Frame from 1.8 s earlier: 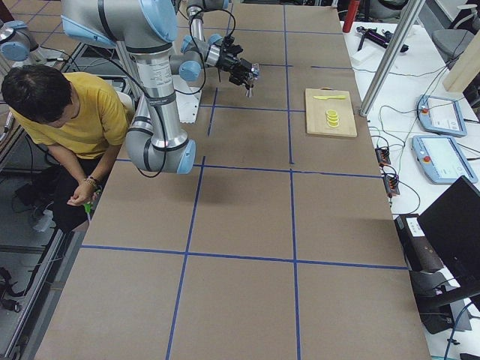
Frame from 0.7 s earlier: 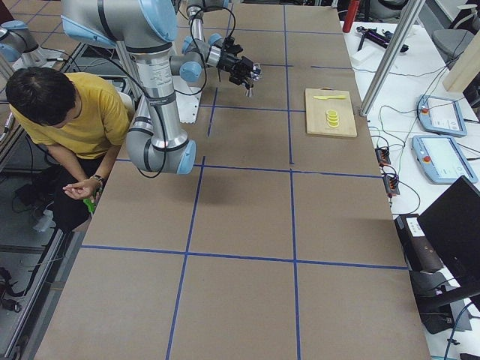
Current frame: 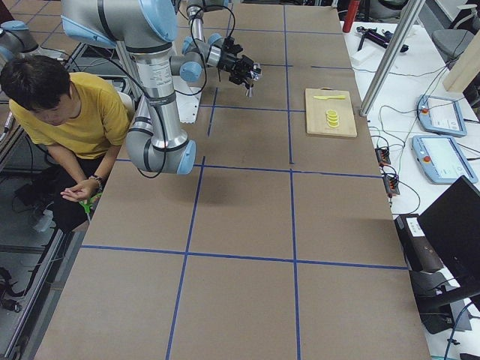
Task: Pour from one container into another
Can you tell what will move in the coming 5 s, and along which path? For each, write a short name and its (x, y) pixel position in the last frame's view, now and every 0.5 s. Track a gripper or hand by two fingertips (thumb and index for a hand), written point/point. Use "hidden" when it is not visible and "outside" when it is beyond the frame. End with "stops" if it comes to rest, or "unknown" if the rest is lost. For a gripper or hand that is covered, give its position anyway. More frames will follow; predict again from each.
steel jigger: (250, 85) (250, 85) (250, 85) (250, 85) (251, 84) (254, 81) (261, 65) (265, 52) (264, 42) (264, 32) (263, 32)
small clear glass cup: (256, 71) (256, 71) (257, 70) (257, 69) (257, 68) (258, 69) (262, 87) (264, 100) (264, 102) stops
human hand (as seen in the image, with wristwatch) on the right: (65, 190)/(61, 194) (69, 192)/(65, 195) (72, 197)/(68, 198) (72, 204)/(73, 205) (72, 210)/(77, 211) stops
robot's left gripper: (251, 89)/(248, 90) (251, 89)/(248, 90) (251, 89)/(248, 90) (251, 88)/(248, 90) (253, 87)/(250, 89) (258, 83)/(255, 85) (264, 69)/(261, 71) (266, 56)/(264, 58) (266, 39)/(265, 41) (265, 35)/(264, 36) (263, 36)/(262, 37)
robot's right gripper: (257, 78)/(261, 73) (257, 78)/(261, 73) (257, 77)/(261, 72) (257, 75)/(260, 72) (258, 72)/(262, 71) (260, 73)/(263, 75) (263, 88)/(265, 93) (265, 101)/(267, 106) stops

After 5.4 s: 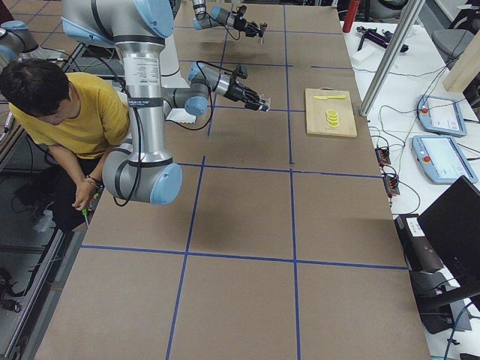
steel jigger: (262, 34) (259, 36) (256, 39) (254, 41) (252, 42) (251, 43) stops
human hand (as seen in the image, with wristwatch) on the right: (73, 206)/(78, 210) (71, 208)/(77, 210) (70, 210)/(76, 211) (69, 208)/(75, 209) (68, 203)/(74, 205) (62, 169)/(62, 174) (57, 136)/(51, 143) (59, 128)/(53, 136) (61, 121)/(54, 128) (62, 114)/(55, 122) (64, 113)/(54, 121)
robot's left gripper: (262, 39)/(261, 40) (258, 43)/(257, 45) (256, 43)/(256, 45) (254, 45)/(253, 46) (253, 45)/(252, 47) (252, 46)/(251, 48) (252, 47)/(251, 49) (251, 48)/(250, 49) (251, 48)/(250, 50) stops

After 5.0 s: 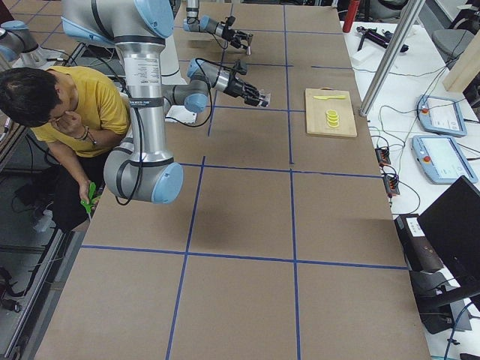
small clear glass cup: (265, 99) (265, 99) (265, 99) (265, 98) (265, 99) (265, 99) (265, 100) (265, 102) (265, 105) (265, 109) (266, 118)
human hand (as seen in the image, with wristwatch) on the right: (64, 112)/(54, 121) (62, 115)/(53, 120) (60, 117)/(52, 120) (58, 119)/(50, 120) (57, 121)/(48, 122) (56, 123)/(45, 125) (56, 127)/(44, 130) (58, 141)/(48, 144) (60, 156)/(52, 159) (63, 170)/(57, 174) (70, 188)/(66, 191)
robot's left gripper: (250, 45)/(247, 51) (250, 44)/(246, 51) (250, 42)/(247, 48) (251, 39)/(247, 45) (251, 35)/(248, 41) (252, 31)/(248, 36) (261, 24)/(255, 30) (272, 17)/(266, 24) (291, 10)/(287, 19) (299, 1)/(294, 10) outside/(296, 5)
robot's right gripper: (266, 99)/(267, 105) (266, 98)/(267, 104) (266, 98)/(267, 104) (266, 99)/(267, 104) (266, 99)/(267, 104) (266, 99)/(267, 105) (266, 99)/(267, 105) (266, 100)/(267, 105) (266, 101)/(267, 107) (266, 107)/(268, 113) (269, 117)/(269, 123)

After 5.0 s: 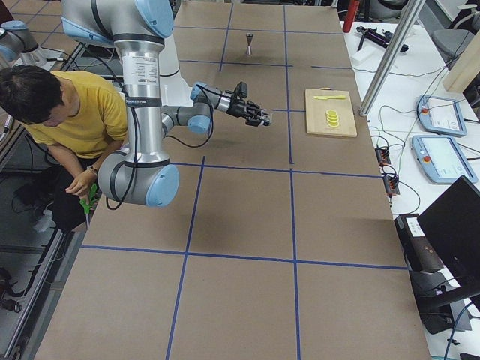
small clear glass cup: (266, 118) (263, 131) (260, 144) (257, 158) (254, 161) (250, 165) (249, 167) stops
human hand (as seen in the image) on the left: (91, 196)/(88, 205) (91, 196)/(87, 205) (90, 197)/(85, 205) (89, 198)/(84, 205) (86, 196)/(80, 202) (83, 193)/(76, 198) outside outside outside outside outside
robot's left gripper: outside/(296, 5) outside outside outside stops
robot's right gripper: (269, 116)/(269, 123) (267, 138)/(267, 145) (266, 152)/(266, 160) (261, 156)/(261, 165) (255, 161)/(255, 170) (252, 164)/(252, 172) (251, 167)/(250, 175) (251, 168)/(250, 176) (250, 166)/(250, 178) (248, 163)/(248, 179) (243, 161)/(243, 177)

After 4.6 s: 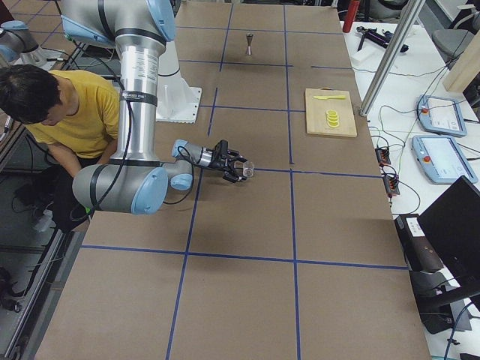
robot's right gripper: (248, 163)/(247, 179) (242, 160)/(242, 176) (238, 152)/(238, 170) (239, 145)/(240, 163) (252, 151)/(253, 168) (265, 164)/(268, 182) (285, 175)/(290, 194) (278, 193)/(288, 214) (253, 212)/(263, 236) (243, 221)/(250, 247) (248, 224)/(254, 250)

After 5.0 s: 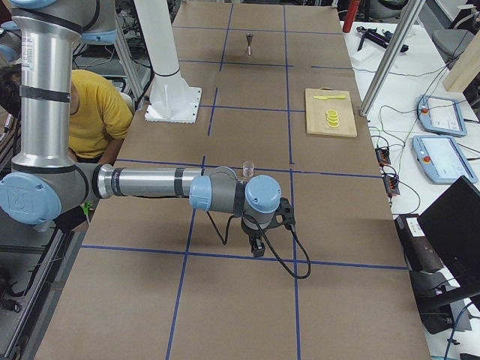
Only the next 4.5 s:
robot's right gripper: (247, 224)/(254, 250) (250, 223)/(256, 250) (252, 222)/(258, 248) (253, 225)/(259, 251) (254, 227)/(259, 254) (258, 231)/(264, 257) (256, 229)/(262, 255) (256, 227)/(261, 253) stops

